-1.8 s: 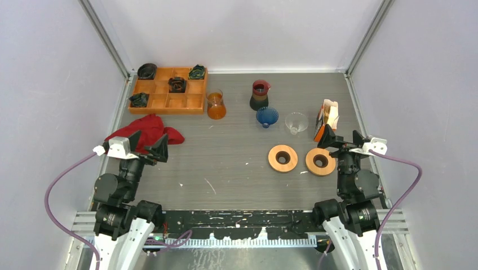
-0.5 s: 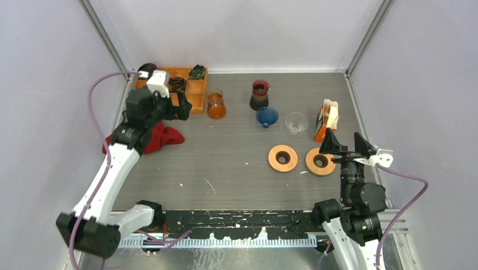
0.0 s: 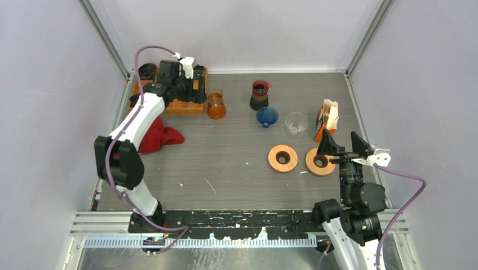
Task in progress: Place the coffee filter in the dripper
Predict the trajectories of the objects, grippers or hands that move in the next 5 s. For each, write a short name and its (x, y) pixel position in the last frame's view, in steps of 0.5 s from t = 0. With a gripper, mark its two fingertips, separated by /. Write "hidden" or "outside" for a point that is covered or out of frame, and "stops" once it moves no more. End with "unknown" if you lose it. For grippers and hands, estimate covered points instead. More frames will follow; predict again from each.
amber glass carafe: (216, 105) (216, 105) (216, 105) (216, 108) (216, 111) (212, 118) (210, 138) (212, 152) (217, 156) stops
robot's left gripper: (186, 95)/(206, 98) (196, 89)/(210, 93) (204, 91)/(212, 95) (213, 94)/(215, 96) (211, 99)/(212, 100) (202, 105)/(203, 105) (195, 131)/(196, 131) (202, 146)/(204, 145) (207, 150)/(209, 150) (206, 152)/(212, 150) (205, 151)/(217, 147)

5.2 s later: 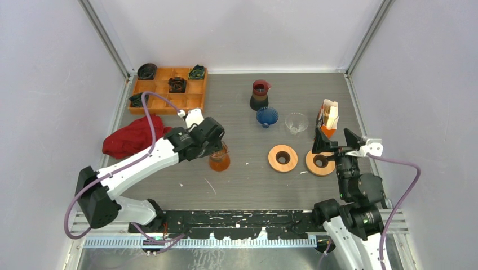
wooden ring holder: (282, 158) (282, 158) (282, 158) (282, 158) (282, 158) (281, 158) (275, 156) (257, 144) (230, 141) (218, 148) (217, 146)
robot's left gripper: (201, 151)/(218, 145) (188, 147)/(212, 144) (167, 141)/(193, 140) (161, 148)/(186, 146) (162, 154)/(186, 149) (166, 157)/(188, 150) (170, 156)/(191, 150) (173, 159)/(193, 152) (170, 159)/(190, 151) stops
robot's right gripper: (318, 126)/(344, 127) (299, 125)/(323, 124) (287, 138)/(309, 138) (286, 151)/(305, 152) (285, 155)/(301, 156) (285, 157)/(297, 158) (282, 158)/(291, 158) (262, 142)/(272, 141) (234, 138)/(244, 134) (224, 144)/(232, 139) (222, 144)/(231, 139)

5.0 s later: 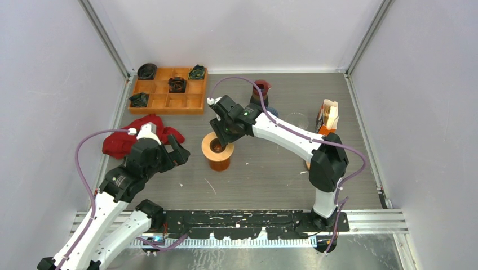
blue cone dripper: (267, 116) (267, 116) hidden (267, 116) (267, 116) (266, 116) (261, 116) (255, 116) (242, 116) (225, 127) (218, 137)
robot's left gripper: (168, 160)/(188, 152) (169, 160)/(189, 153) (167, 151)/(189, 147) (168, 139)/(192, 140) (164, 141)/(188, 144) stops
robot's right gripper: (222, 144)/(231, 138) (219, 144)/(231, 136) (231, 132)/(249, 124) (265, 116)/(284, 115) (271, 115)/(283, 115) (271, 116)/(277, 116) (271, 115)/(272, 115) (266, 115)/(267, 115) (250, 115)/(251, 115) (234, 124)/(235, 124) (227, 133)/(227, 132)

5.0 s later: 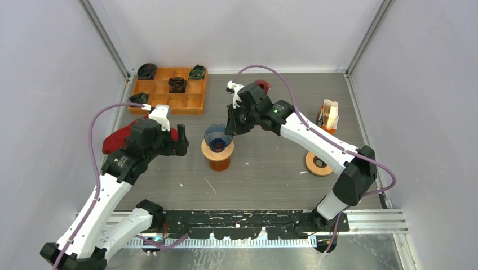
robot's left gripper: (164, 139)/(187, 142) (165, 142)/(188, 142) (180, 143)/(199, 139) (197, 140)/(206, 136) (204, 138)/(205, 137) (205, 139)/(206, 138) (204, 140)/(206, 139) (198, 137)/(206, 134) (184, 134)/(203, 130) (163, 127)/(188, 126) (154, 131)/(180, 131)
robot's right gripper: (227, 132)/(227, 132) (225, 134)/(225, 134) (224, 135)/(225, 135) (223, 135)/(224, 135) (223, 135)/(224, 135) (224, 136)/(224, 136) (223, 136)/(223, 135) (221, 136)/(226, 134) (224, 124)/(235, 120) (268, 104)/(284, 102) (305, 98)/(323, 100)

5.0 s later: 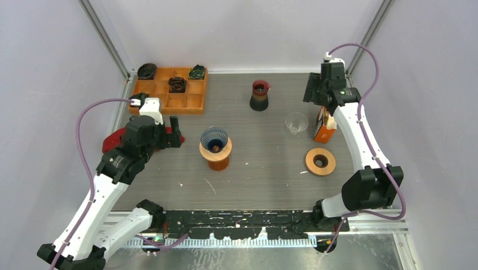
robot's right gripper: (309, 97)/(326, 100) (325, 98)/(336, 102) (329, 103)/(333, 104) (329, 106)/(331, 106) (329, 107)/(331, 108) (330, 106)/(330, 106) (332, 105)/(333, 106) (334, 106)/(337, 107) (331, 108)/(334, 109) (331, 106)/(334, 107) (334, 105)/(337, 106)

